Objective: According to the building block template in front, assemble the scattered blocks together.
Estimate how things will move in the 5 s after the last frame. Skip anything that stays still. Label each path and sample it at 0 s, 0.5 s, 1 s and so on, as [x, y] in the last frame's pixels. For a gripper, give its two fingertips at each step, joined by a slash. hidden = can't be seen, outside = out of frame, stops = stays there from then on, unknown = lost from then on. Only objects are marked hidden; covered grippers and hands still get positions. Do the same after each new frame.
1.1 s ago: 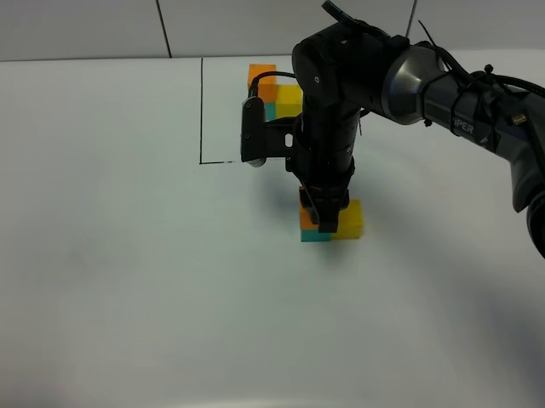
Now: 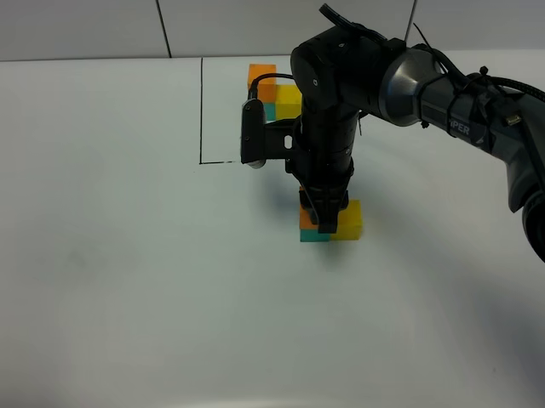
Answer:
black robot gripper: [327, 231]/[318, 213] [322, 228]/[314, 212] [326, 214]/[320, 201] [392, 216]/[376, 209] [446, 194]/[429, 182] outside outside outside outside outside outside

